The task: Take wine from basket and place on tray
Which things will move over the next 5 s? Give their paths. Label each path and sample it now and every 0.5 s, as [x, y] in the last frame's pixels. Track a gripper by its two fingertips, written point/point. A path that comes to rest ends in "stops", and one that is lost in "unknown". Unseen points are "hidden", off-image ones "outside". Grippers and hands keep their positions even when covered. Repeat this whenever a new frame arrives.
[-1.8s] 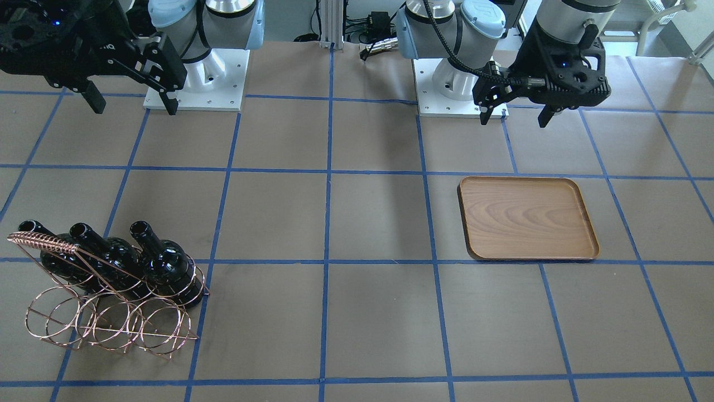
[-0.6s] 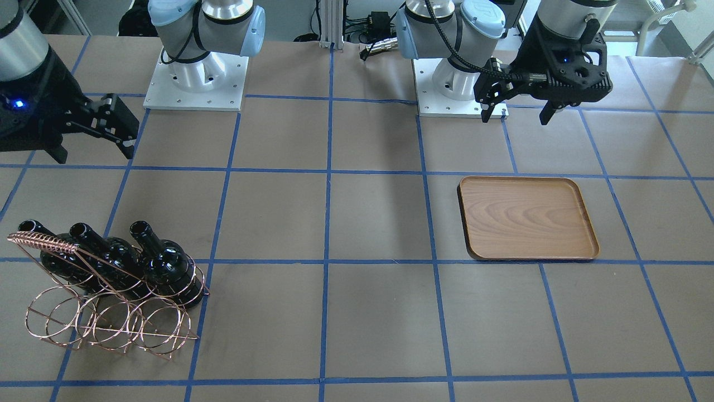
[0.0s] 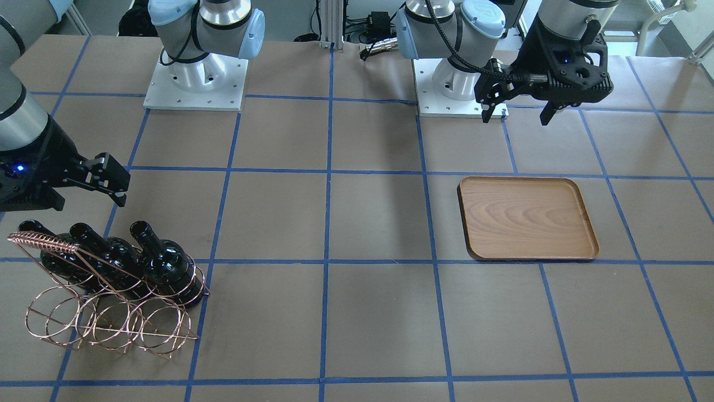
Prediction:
dark wine bottle: [115, 262] [115, 262] [115, 262] [115, 262] [114, 258] [104, 213] [153, 185] [279, 180] [357, 178] [375, 179] [379, 179]
robot's left gripper: [540, 123]/[486, 121] [540, 123]/[486, 121] [539, 123]/[486, 121] [539, 124]/[486, 122] [539, 124]/[486, 122] [539, 124]/[486, 122] [542, 124]/[489, 122] [549, 123]/[495, 122] [564, 121]/[510, 123] [571, 124]/[518, 127] [573, 125]/[520, 129]
robot's right gripper: [121, 202]/[63, 206] [118, 227]/[63, 226] [113, 239]/[64, 237] [104, 241]/[83, 240] [100, 240]/[80, 239] [71, 189]/[48, 188] [145, 130]/[121, 129] [302, 137]/[282, 135] [371, 147]/[354, 145] [383, 148]/[368, 145] [388, 150]/[373, 146]

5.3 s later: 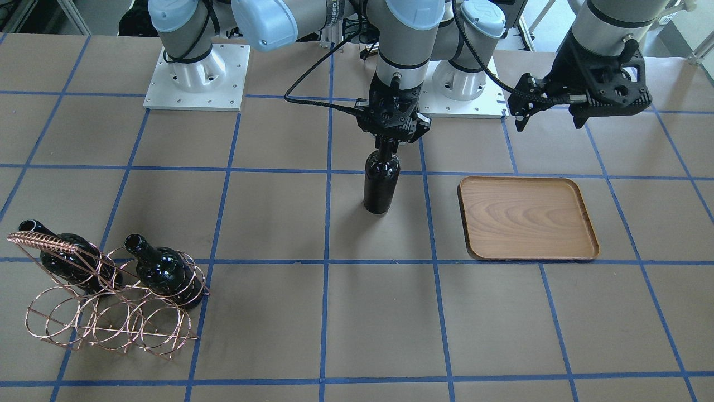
robot's left gripper: [573, 125]/[520, 128] [570, 128]/[517, 130] [560, 134]/[507, 135] [486, 130]/[434, 125] [435, 131]/[387, 120] [423, 153]/[379, 143] [411, 159]/[371, 149] [405, 159]/[373, 151] [397, 157]/[381, 152] [407, 157]/[372, 147] [403, 154]/[376, 147]
robot's right gripper: [392, 150]/[377, 146] [408, 150]/[374, 142] [320, 160]/[266, 154] [222, 108]/[159, 108] [192, 111]/[127, 112] [196, 120]/[131, 124] stops

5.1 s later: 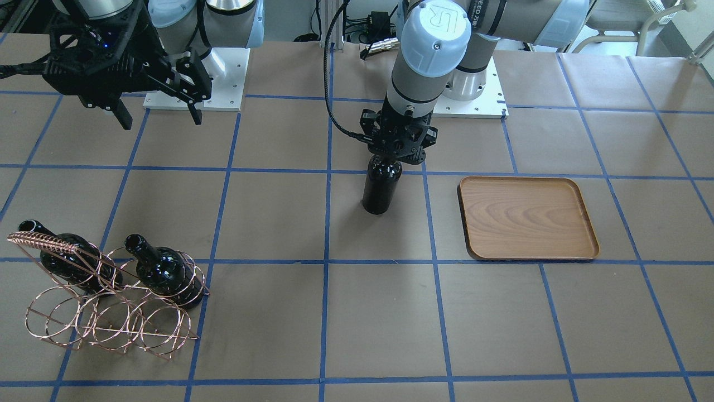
dark wine bottle: [382, 180] [439, 183] [496, 185] [541, 189] [543, 194] [545, 199] stops
robot's left gripper: [399, 153]/[380, 148] [404, 151]/[388, 147] [501, 151]/[484, 147] [580, 155]/[562, 152] [586, 170]/[570, 167] [582, 174]/[566, 171] [601, 172]/[563, 165] [613, 164]/[563, 162] [554, 145]/[501, 145] [514, 123]/[460, 118] [510, 114]/[456, 109]

